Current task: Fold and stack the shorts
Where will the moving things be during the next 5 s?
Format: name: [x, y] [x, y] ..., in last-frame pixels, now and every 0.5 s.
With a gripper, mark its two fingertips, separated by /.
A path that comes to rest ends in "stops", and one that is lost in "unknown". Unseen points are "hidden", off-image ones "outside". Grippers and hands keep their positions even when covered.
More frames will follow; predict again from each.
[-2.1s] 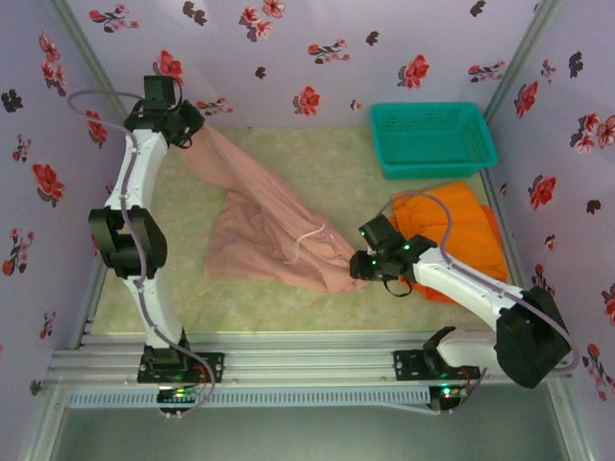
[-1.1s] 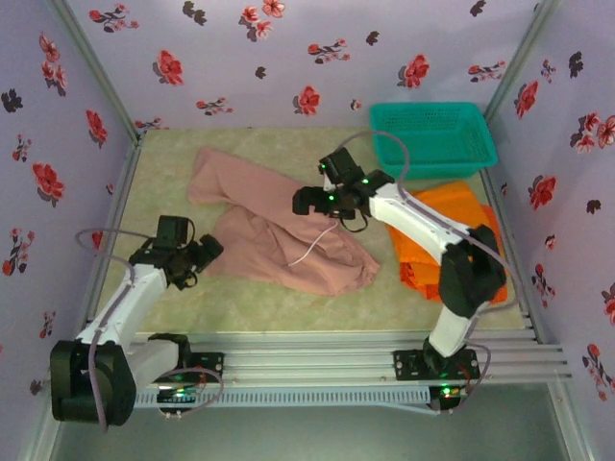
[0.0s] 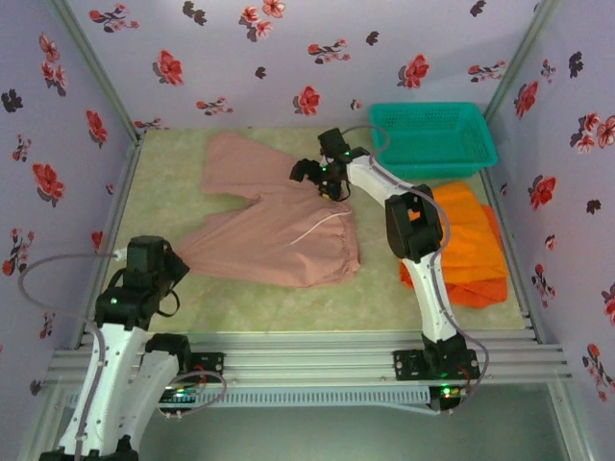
pink drawstring shorts: [273, 217] [265, 225] [263, 227] [264, 227] [264, 228] [258, 232] [258, 234] [258, 234] [255, 238] [248, 248] [247, 251]
robot's left gripper: [174, 263]/[174, 263] [150, 300]/[164, 278] [171, 258]/[194, 231] [205, 286]/[228, 262] [208, 288]/[230, 264] [208, 287]/[229, 263] [202, 292]/[223, 267] [201, 292]/[222, 267] [201, 292]/[222, 267] [194, 296]/[213, 269] [162, 269]/[183, 239]
robot's right gripper: [294, 181]/[319, 194] [292, 170]/[317, 182] [331, 168]/[358, 181] [332, 198]/[351, 211] [328, 196]/[329, 196] [276, 225]/[283, 223] [275, 237]/[304, 223] [286, 221]/[310, 230] [273, 203]/[273, 203] [214, 230]/[223, 227] [251, 258]/[275, 246]

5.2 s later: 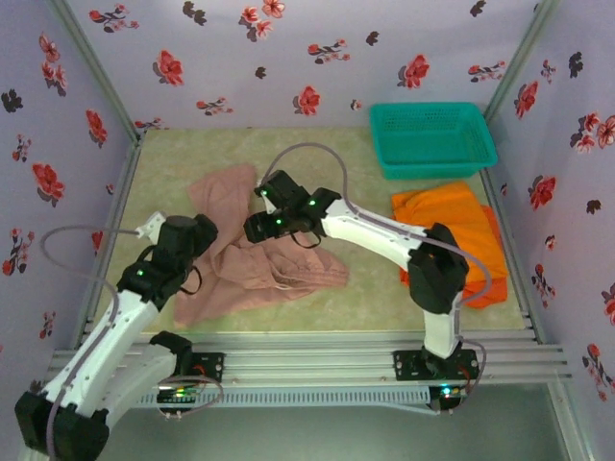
pink drawstring shorts: [247, 252] [247, 251] [247, 251] [252, 244] [265, 232] [275, 226] [275, 226] [270, 230] [265, 234] [264, 237] [265, 239]
robot's left gripper: [177, 249]/[202, 223] [183, 254]/[207, 228] [181, 256]/[205, 231] [180, 258]/[203, 232] [180, 259]/[203, 233] [170, 244]/[191, 215] [191, 204]/[202, 186] [203, 190]/[205, 187] [172, 143]/[179, 136] [156, 184]/[183, 160] [185, 176]/[207, 154]
robot's right gripper: [251, 233]/[272, 227] [252, 245]/[268, 243] [254, 250]/[261, 250] [270, 223]/[271, 223] [351, 159]/[352, 160] [336, 144]/[361, 152] [310, 194]/[339, 200] [314, 221]/[341, 228] [320, 240]/[347, 249] [312, 248]/[341, 256] [298, 189]/[326, 199]

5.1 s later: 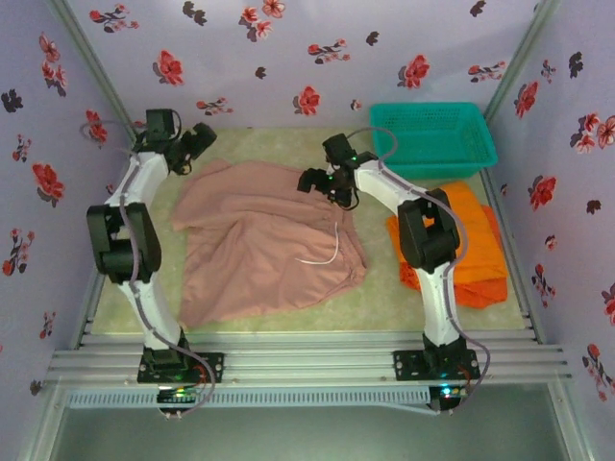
pink drawstring shorts: [265, 239] [265, 239] [269, 238] [270, 237] [271, 237] [271, 236] [271, 236] [274, 232] [274, 226] stops
robot's left gripper: [190, 160]/[211, 138] [215, 173]/[233, 152] [209, 161]/[225, 140] [198, 155]/[214, 134] [160, 150]/[181, 124] [202, 240]/[223, 215] [231, 173]/[249, 151] [235, 164]/[253, 144] [221, 150]/[237, 129] [184, 146]/[205, 121] [189, 283]/[206, 256]
robot's right gripper: [303, 191]/[330, 201] [306, 192]/[333, 203] [316, 195]/[342, 205] [321, 193]/[348, 204] [311, 174]/[340, 185] [316, 222]/[346, 230] [309, 204]/[336, 214] [310, 196]/[337, 207] [309, 185]/[334, 198] [311, 167]/[338, 181] [341, 209]/[369, 223]

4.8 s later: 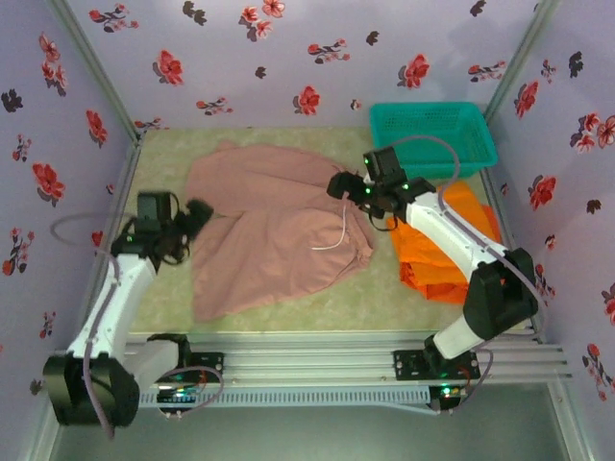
pink drawstring shorts: [273, 225] [273, 225] [273, 225] [273, 224] [272, 216] [270, 209] [268, 202] [262, 200] [264, 195] [268, 190] [271, 188]
robot's left gripper: [188, 239]/[207, 211] [192, 311]/[205, 286] [199, 322]/[208, 305] [206, 303]/[206, 303] [206, 295]/[206, 295] [190, 261]/[190, 261] [153, 226]/[153, 226] [160, 183]/[160, 183] [184, 137]/[184, 137] [201, 132]/[201, 131] [188, 129]/[215, 112]
robot's right gripper: [334, 189]/[361, 203] [345, 218]/[373, 231] [347, 222]/[375, 235] [363, 236]/[384, 248] [361, 243]/[374, 251] [364, 242]/[365, 242] [362, 236]/[363, 237] [358, 229]/[359, 229] [360, 209]/[360, 210] [357, 194]/[360, 204] [359, 165]/[362, 196]

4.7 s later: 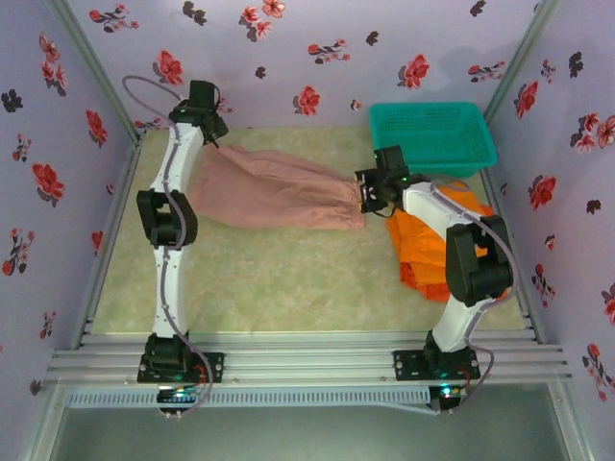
pink drawstring shorts: [270, 190] [272, 186] [272, 186] [272, 204] [271, 220] [268, 227] stops
robot's left gripper: [203, 136]/[215, 130] [180, 125]/[208, 105] [217, 182]/[238, 162] [206, 203]/[226, 183] [189, 246]/[210, 222] [251, 199]/[270, 186] [324, 224]/[345, 219] [327, 248]/[350, 246] [317, 246]/[342, 245] [237, 191]/[265, 187] [215, 224]/[241, 215]
robot's right gripper: [358, 181]/[361, 201] [351, 155]/[359, 188] [311, 159]/[330, 184] [326, 171]/[345, 195] [311, 200]/[334, 222] [328, 187]/[350, 208] [325, 185]/[345, 207] [327, 189]/[347, 211] [328, 186]/[348, 208] [359, 175]/[389, 186] [348, 215]/[375, 224]

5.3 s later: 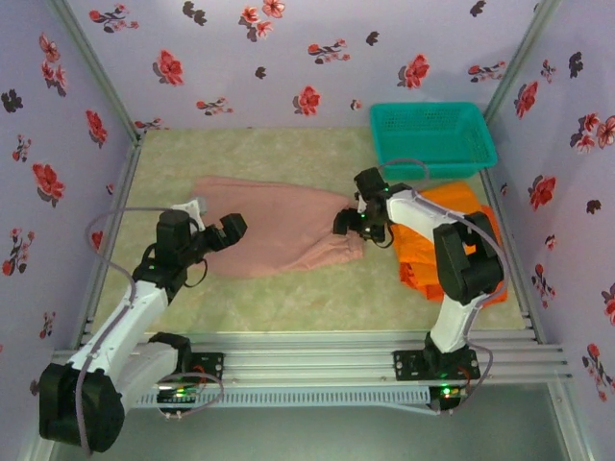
pink drawstring shorts: [269, 227] [267, 227] [264, 226] [297, 229] [324, 232] [325, 234] [318, 239] [309, 244] stops
robot's left gripper: [218, 229]/[242, 219] [218, 229]/[242, 218] [206, 226]/[228, 212] [205, 224]/[226, 210] [221, 228]/[240, 215] [230, 233]/[250, 221] [230, 238]/[249, 225] [221, 237]/[239, 222] [229, 216]/[247, 201] [256, 224]/[275, 214] [262, 231]/[279, 224]
robot's right gripper: [340, 232]/[365, 237] [340, 237]/[360, 241] [348, 236]/[349, 236] [373, 216]/[375, 216] [408, 188]/[409, 187] [379, 177]/[380, 175] [327, 195]/[329, 194] [271, 243]/[289, 231] [273, 214]/[302, 216] [313, 227]/[346, 230] [334, 224]/[368, 229]

